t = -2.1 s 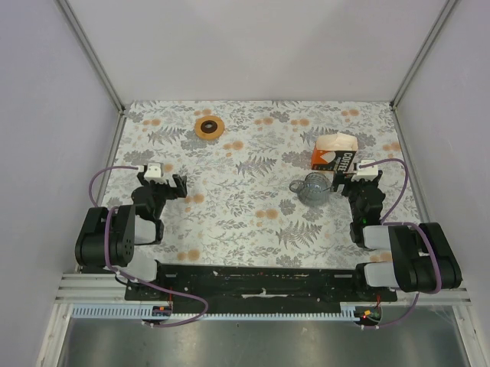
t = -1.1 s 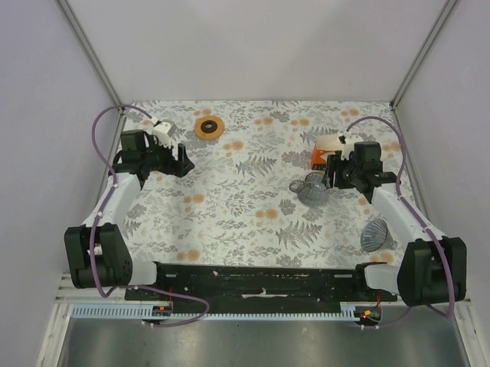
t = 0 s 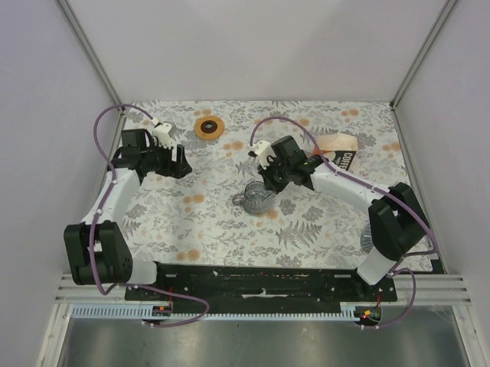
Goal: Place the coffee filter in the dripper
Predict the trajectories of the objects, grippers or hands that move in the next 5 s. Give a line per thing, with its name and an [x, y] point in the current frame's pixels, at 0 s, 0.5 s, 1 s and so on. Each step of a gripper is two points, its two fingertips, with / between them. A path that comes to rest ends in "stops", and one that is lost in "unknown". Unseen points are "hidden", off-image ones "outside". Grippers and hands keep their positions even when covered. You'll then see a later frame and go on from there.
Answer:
wooden dripper ring: [209, 127] [209, 127] [209, 127] [209, 127] [209, 127] [218, 130] [238, 140] [250, 170] [246, 180] [246, 179] [249, 176]
robot's left gripper: [175, 165]/[191, 170] [190, 149]/[205, 153] [197, 116]/[208, 119] [201, 122]/[208, 124] [204, 123]/[207, 124] [212, 130]/[212, 130] [237, 135]/[237, 135] [248, 165]/[248, 165] [251, 175]/[251, 175] [230, 148]/[242, 155] [212, 146]/[230, 154]
robot's right gripper: [266, 187]/[266, 187] [260, 187]/[260, 186] [257, 187]/[266, 177] [268, 179]/[281, 167] [271, 179]/[285, 167] [275, 178]/[290, 163] [275, 181]/[287, 161] [267, 180]/[276, 153] [259, 177]/[259, 174] [258, 182]/[258, 181] [261, 176]/[262, 175]

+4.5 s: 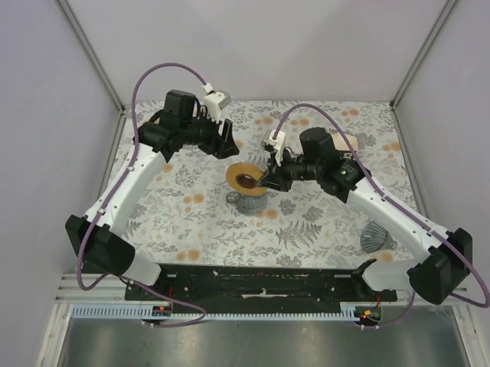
wooden dripper ring: [247, 179] [249, 175] [250, 182] [252, 184] [254, 183] stops
robot's left gripper: [225, 144]/[238, 151] [213, 150]/[231, 158] [221, 164]/[237, 171] [222, 164]/[238, 171] [224, 167]/[239, 173] [226, 171]/[242, 177] [227, 171]/[242, 177] [231, 176]/[239, 179] [227, 166]/[234, 169] [229, 169]/[235, 173] [234, 172]/[241, 176]
robot's right gripper: [259, 182]/[259, 181] [260, 177]/[261, 177] [259, 185]/[259, 185] [261, 186]/[261, 186] [263, 183]/[265, 184] [267, 179]/[272, 181] [277, 176]/[286, 177] [296, 175]/[312, 173] [307, 179]/[326, 177] [316, 184]/[337, 182] [318, 183]/[339, 181]

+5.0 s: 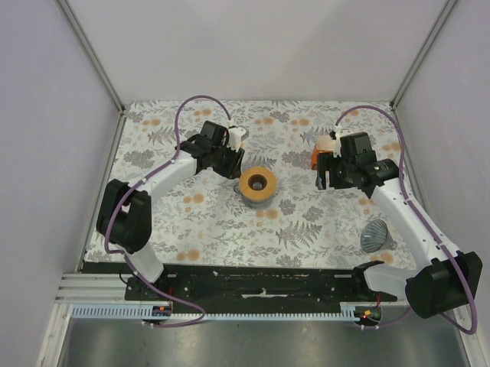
ribbed glass dripper cone: [377, 236] [377, 236] [377, 236] [377, 236] [378, 236] [376, 220] [365, 206] [350, 177] [295, 167] [264, 166] [259, 172]
robot's left gripper: [234, 172]/[240, 176] [232, 170]/[240, 175] [223, 155]/[237, 164] [220, 149]/[234, 160] [220, 151]/[234, 162] [219, 151]/[234, 162] [219, 151]/[234, 162] [221, 151]/[235, 162] [221, 141]/[236, 153] [226, 146]/[242, 153] [233, 163]/[244, 166]
robot's right gripper: [318, 183]/[339, 181] [330, 183]/[357, 185] [373, 198]/[396, 216] [381, 219]/[397, 241] [382, 234]/[392, 249] [385, 234]/[385, 235] [374, 217]/[375, 217] [357, 187]/[358, 188] [299, 172]/[299, 172] [272, 172]/[273, 172] [268, 181]/[269, 181]

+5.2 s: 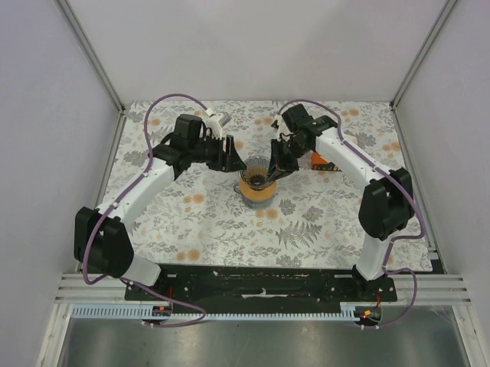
robot's left gripper: [236, 165]/[246, 167] [244, 171]/[246, 171] [247, 170]/[247, 170] [248, 170]/[248, 170] [247, 169]/[247, 169] [243, 171]/[247, 172] [239, 165]/[249, 167] [231, 154]/[243, 159] [210, 147]/[223, 151] stops
robot's right gripper: [268, 180]/[268, 180] [268, 182]/[268, 182] [268, 181]/[269, 181] [268, 182]/[268, 182] [266, 181]/[269, 182] [259, 176]/[271, 177] [264, 163]/[283, 163] [323, 136]/[341, 138] [331, 140]/[348, 140] [331, 143]/[348, 143] [348, 132]/[371, 133]

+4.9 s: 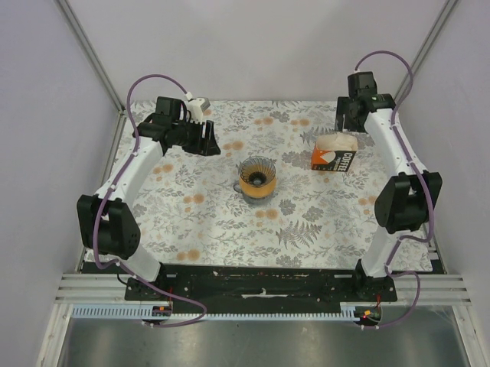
box of paper coffee filters: [335, 153] [331, 151] [323, 143] [308, 135] [268, 150] [253, 154] [252, 159] [254, 161] [249, 167] [239, 179] [238, 164]
robot's left gripper: [207, 149]/[220, 152] [207, 149]/[220, 152] [207, 139]/[220, 144] [242, 126]/[256, 146] [247, 136]/[259, 157] [236, 136]/[249, 157] [236, 135]/[246, 164] [235, 144]/[244, 164] [235, 156]/[235, 156] [225, 171]/[225, 171] [225, 158]/[225, 158]
robot's right gripper: [344, 131]/[367, 132] [354, 143]/[356, 144] [361, 136]/[361, 136] [333, 124]/[333, 124] [288, 139]/[288, 139] [277, 137]/[277, 137] [278, 140]/[278, 140] [278, 143]/[278, 143] [276, 153]/[276, 153] [273, 168]/[280, 150] [254, 197]/[254, 191]

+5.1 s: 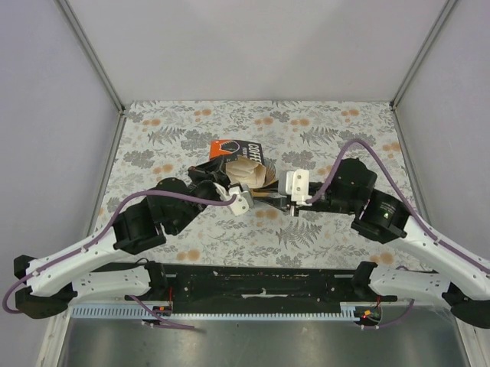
box of paper coffee filters: [238, 162] [236, 159] [234, 155] [231, 151] [229, 152] [228, 154] [229, 160] [227, 157] [225, 153] stops
robot's right gripper: [252, 195]/[253, 190] [251, 172]/[252, 171] [255, 177]/[256, 171] [254, 174]/[256, 164] [250, 161]/[252, 154] [250, 165]/[251, 158] [248, 180]/[249, 171] [246, 165]/[249, 158] [244, 170]/[248, 160] [238, 162]/[241, 154] [241, 160]/[241, 160]

